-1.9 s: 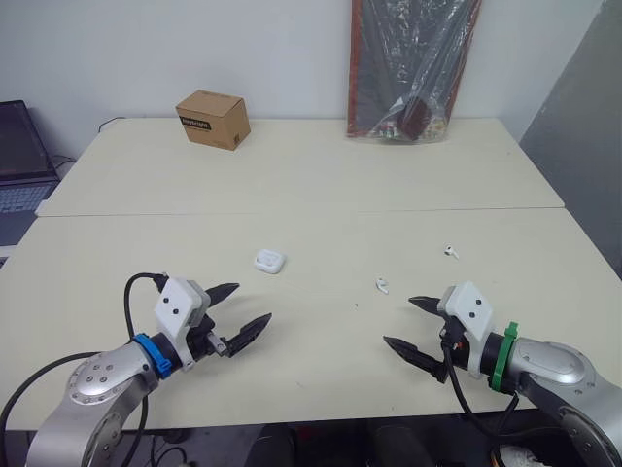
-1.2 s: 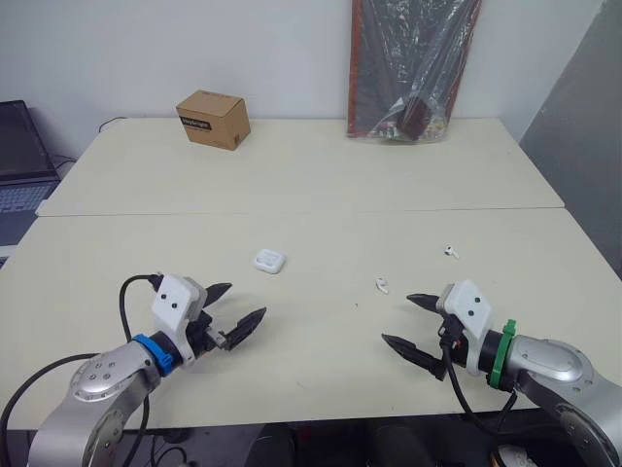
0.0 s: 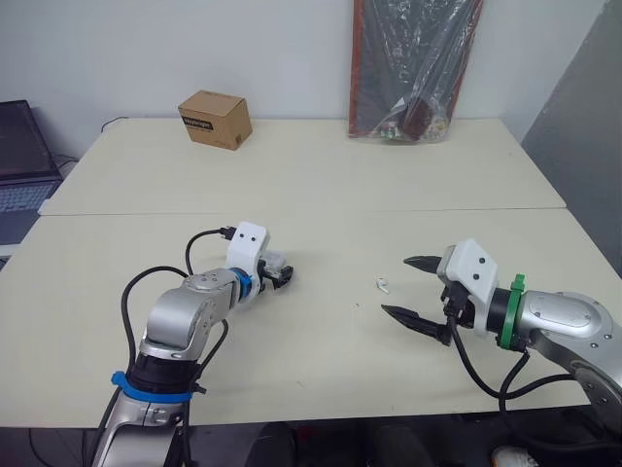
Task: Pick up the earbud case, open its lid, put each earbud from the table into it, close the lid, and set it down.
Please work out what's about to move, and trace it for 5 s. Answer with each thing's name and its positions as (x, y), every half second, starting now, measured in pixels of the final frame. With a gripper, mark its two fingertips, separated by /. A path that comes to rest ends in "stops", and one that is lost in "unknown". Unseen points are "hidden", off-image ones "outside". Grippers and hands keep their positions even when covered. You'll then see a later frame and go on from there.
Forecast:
white earbud case: (269, 261) (271, 261) (293, 249) (316, 238) (335, 235) (347, 237) (350, 237) (350, 237) (349, 238) (357, 260) (352, 264)
left gripper: (257, 257)/(293, 268) (258, 259)/(285, 265) (285, 240)/(305, 260) (313, 221)/(326, 255) (336, 215)/(344, 255) (349, 216)/(355, 258) (352, 217)/(358, 259) (352, 217)/(358, 259) (351, 213)/(359, 267) (329, 221)/(332, 265) (328, 232)/(330, 268)
right gripper: (403, 261)/(381, 306) (402, 263)/(380, 307) (380, 249)/(367, 276) (359, 235)/(353, 245) (345, 238)/(341, 237) (339, 246)/(333, 241) (339, 247)/(333, 242) (340, 247)/(336, 243) (339, 248)/(336, 243) (357, 257)/(350, 270) (355, 258)/(347, 275)

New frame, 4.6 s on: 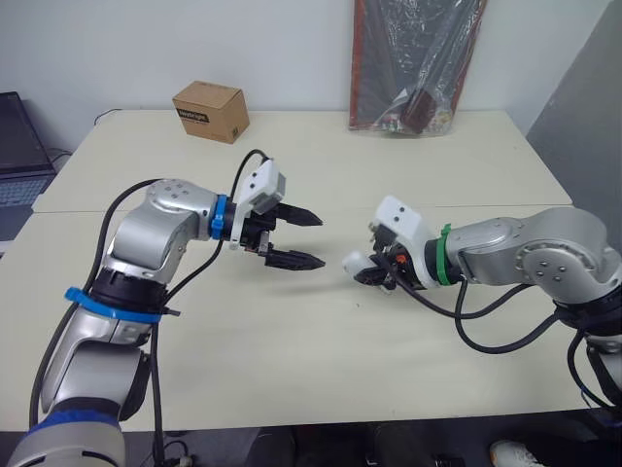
white earbud case: (360, 266) (350, 264) (340, 261) (338, 261) (338, 262) (343, 259) (339, 246) (335, 243) (333, 245) (329, 242) (325, 243)
left gripper: (324, 223)/(326, 264) (329, 235)/(331, 270) (334, 247)/(336, 275) (336, 253)/(337, 276) (335, 255)/(336, 273) (339, 253)/(340, 270) (334, 239)/(337, 257) (330, 240)/(334, 257) (328, 241)/(333, 258) (325, 239)/(329, 256) (321, 240)/(325, 256)
right gripper: (362, 260)/(354, 277) (353, 258)/(346, 275) (345, 256)/(338, 272) (342, 257)/(335, 272) (343, 258)/(335, 274) (344, 251)/(332, 277) (354, 233)/(339, 264) (347, 228)/(332, 252) stops

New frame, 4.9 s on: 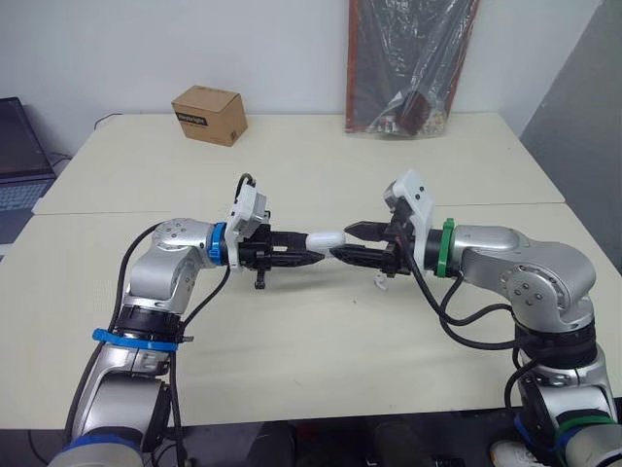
white earbud: (380, 282) (380, 282) (380, 282) (380, 282) (380, 282) (392, 290) (413, 304) (434, 318) (443, 324) stops
right gripper: (344, 230)/(328, 250) (363, 241)/(347, 262) (383, 252)/(366, 274) (392, 262)/(375, 283) (387, 270)/(371, 288) (395, 282)/(383, 298) (411, 297)/(405, 312) (428, 311)/(427, 325) (434, 318)/(437, 332) (441, 309)/(448, 341) (445, 306)/(439, 336)

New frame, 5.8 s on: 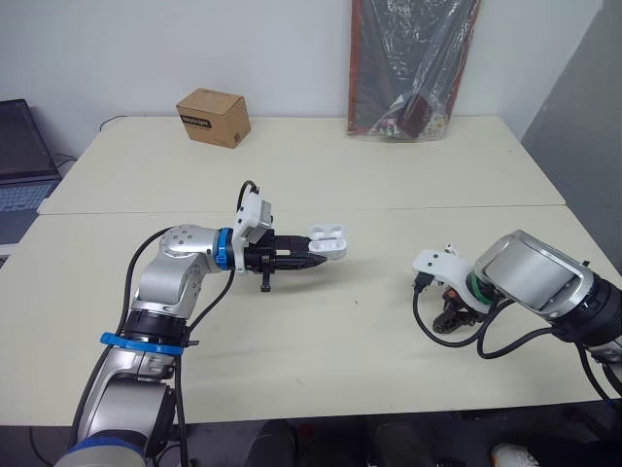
white earbud case: (328, 242) (328, 243) (328, 243) (328, 243) (328, 243) (329, 244) (327, 240) (333, 229) (341, 217) (343, 212) (343, 211)
white earbud: (442, 324) hidden hidden hidden hidden hidden (362, 244) hidden hidden hidden hidden
left gripper: (324, 242)/(328, 259) (325, 242)/(328, 259) (325, 242)/(328, 259) (325, 242)/(328, 259) (325, 242)/(328, 259) (325, 243)/(330, 259) (323, 241)/(328, 256) (330, 231)/(336, 244) (338, 219)/(345, 231) (340, 214)/(347, 226) (340, 212)/(347, 224)
right gripper: (443, 315)/(433, 330) (439, 315)/(430, 329) (437, 317)/(429, 330) (439, 319)/(432, 330) (440, 320)/(434, 330) (434, 320)/(430, 328) (385, 267)/(381, 271) (351, 215)/(346, 218) (346, 193)/(341, 196) stops

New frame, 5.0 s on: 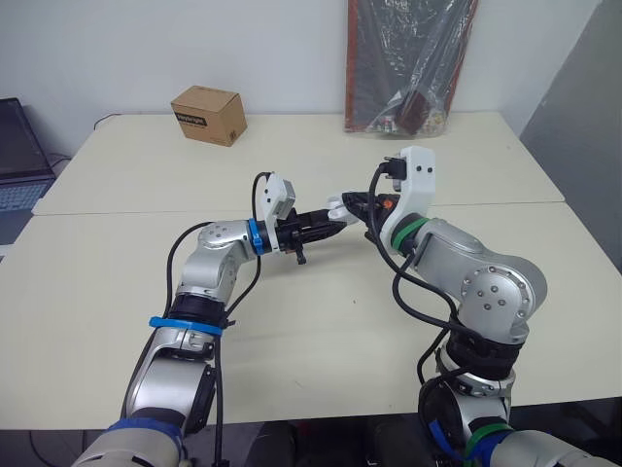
white earbud case: (343, 211) (349, 204) (354, 192) (354, 182) (346, 186) (335, 197) (324, 207) (320, 216) (319, 221) stops
white earbud: hidden hidden hidden hidden hidden hidden (312, 210) (310, 217) (308, 222) stops
left gripper: (340, 212)/(347, 224) (345, 207)/(352, 219) (350, 196)/(358, 208) (351, 187)/(358, 200) (343, 190)/(350, 205) (332, 200)/(338, 215) (320, 209)/(326, 226) (316, 218)/(321, 234) (314, 223)/(320, 239) stops
right gripper: (346, 193)/(341, 196) (342, 193)/(337, 196) (345, 186)/(340, 189) (347, 179)/(342, 182) (372, 186)/(363, 191) (412, 200)/(399, 209) (453, 215)/(435, 227) (459, 226)/(441, 246) (455, 234)/(440, 254) (450, 239)/(440, 249) (445, 252)/(440, 259)

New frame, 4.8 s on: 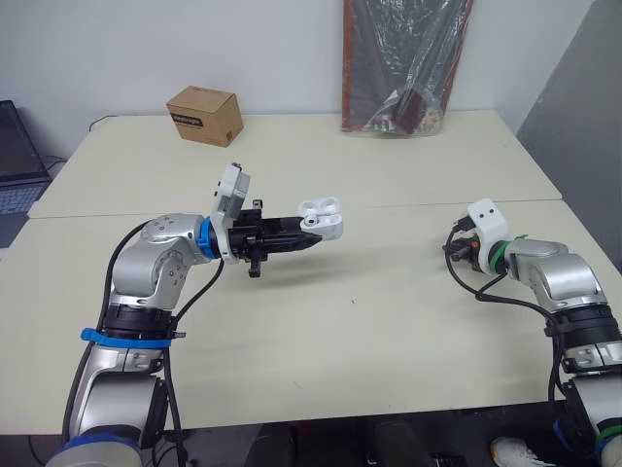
white earbud case: (322, 220) (321, 225) (320, 231) (321, 235) (325, 235) (328, 235) (328, 234) (328, 234) (328, 233) (329, 229) (330, 226)
white earbud: (311, 221) (310, 226) (310, 232) (311, 236) (315, 236) (317, 236) (318, 235) (318, 235) (318, 234) (319, 231) (320, 227)
white earbud: (448, 247) (442, 271) (436, 296) (433, 311) (434, 311) (434, 311) (434, 311) hidden hidden hidden (364, 193)
left gripper: (317, 222)/(323, 237) (316, 227)/(322, 243) (315, 232)/(321, 249) (316, 236)/(322, 253) (320, 237)/(325, 254) (323, 237)/(328, 254) (324, 235)/(328, 253) (324, 235)/(328, 253) (324, 234)/(329, 251) (325, 230)/(330, 247) (325, 226)/(331, 242)
right gripper: (449, 242)/(442, 248) (440, 267)/(436, 275) (430, 291)/(430, 301) (426, 304)/(427, 319) (428, 301)/(428, 322) (430, 300)/(429, 325) (431, 303)/(428, 324) (429, 307)/(427, 319) (419, 290)/(416, 299) (394, 244)/(388, 252) (369, 198)/(360, 205)

